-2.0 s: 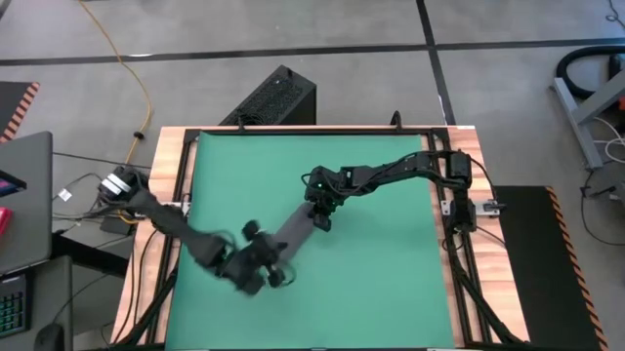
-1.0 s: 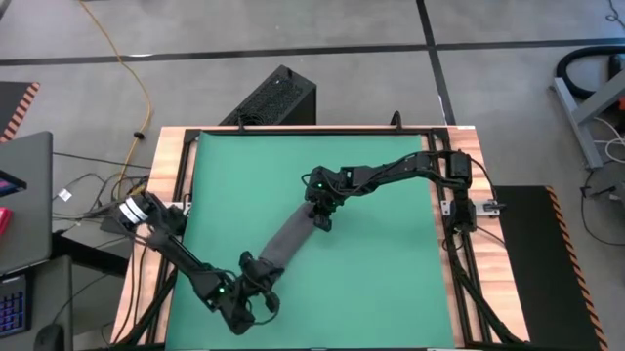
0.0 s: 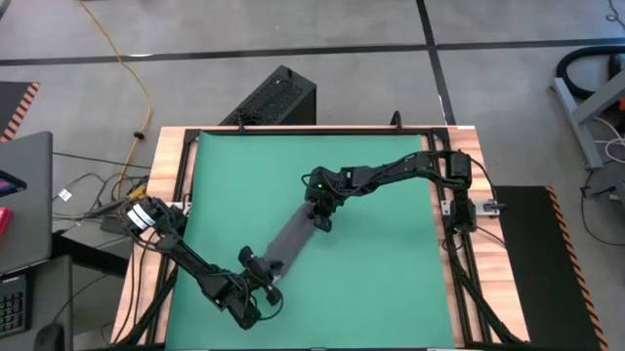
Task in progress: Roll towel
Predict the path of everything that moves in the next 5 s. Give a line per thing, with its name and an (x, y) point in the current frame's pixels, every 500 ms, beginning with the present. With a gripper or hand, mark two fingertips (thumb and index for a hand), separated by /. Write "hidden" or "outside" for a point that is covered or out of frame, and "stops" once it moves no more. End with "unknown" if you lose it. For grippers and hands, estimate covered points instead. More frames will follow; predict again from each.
grey rolled towel: (290, 240) (288, 240) (283, 229) (285, 229) (286, 228) (288, 228) (299, 235) (309, 241) stops
robot's left gripper: (281, 265)/(281, 265) (270, 262)/(270, 262) (260, 244)/(260, 244) (267, 220)/(267, 220) (280, 226)/(280, 226) (280, 229)/(280, 229) (284, 234)/(284, 234) (299, 237)/(299, 237) (303, 230)/(303, 230) (293, 232)/(293, 232) (281, 230)/(281, 230)
robot's right gripper: (311, 215)/(311, 215) (315, 216)/(316, 216) (311, 215)/(311, 215) (308, 219)/(309, 219) (308, 219)/(309, 219) (296, 199)/(296, 199) (300, 216)/(300, 215) (305, 208)/(306, 208) (310, 220)/(311, 219) (308, 238)/(308, 238) (312, 239)/(312, 238)

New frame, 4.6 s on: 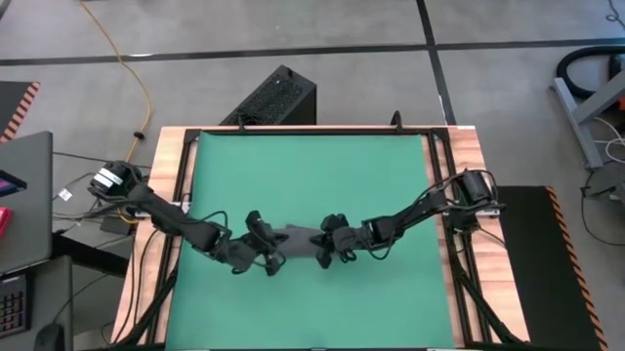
robot's left gripper: (291, 236)/(291, 236) (284, 233)/(284, 233) (288, 237)/(288, 237) (284, 238)/(284, 238) (284, 239)/(284, 239) (287, 241)/(287, 241) (289, 239)/(291, 241) (262, 219)/(261, 222) (215, 175)/(215, 178) (193, 199)/(190, 202) (224, 232)/(221, 234)
robot's right gripper: (309, 239)/(310, 239) (312, 238)/(312, 238) (314, 241)/(314, 240) (320, 242)/(320, 241) (322, 241)/(323, 241) (316, 240)/(317, 238) (308, 238)/(309, 236) (346, 197)/(346, 195) (420, 174)/(420, 172) (433, 169)/(433, 167) (409, 194)/(408, 193)

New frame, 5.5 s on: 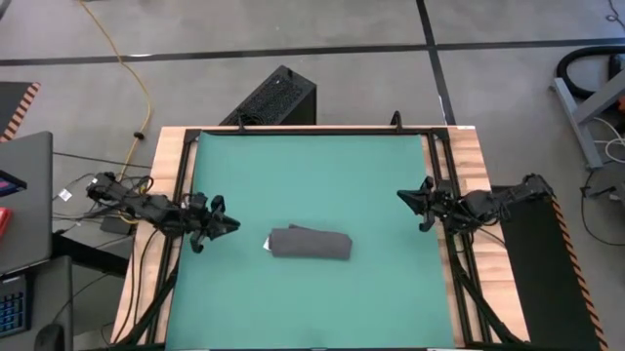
human hand: outside outside outside outside outside (34, 349)/(47, 342) (22, 349)/(32, 343) outside outside outside (30, 349)/(39, 337)
robot's right gripper: (396, 192)/(396, 191) (394, 197)/(394, 195) (393, 206)/(393, 204) stops

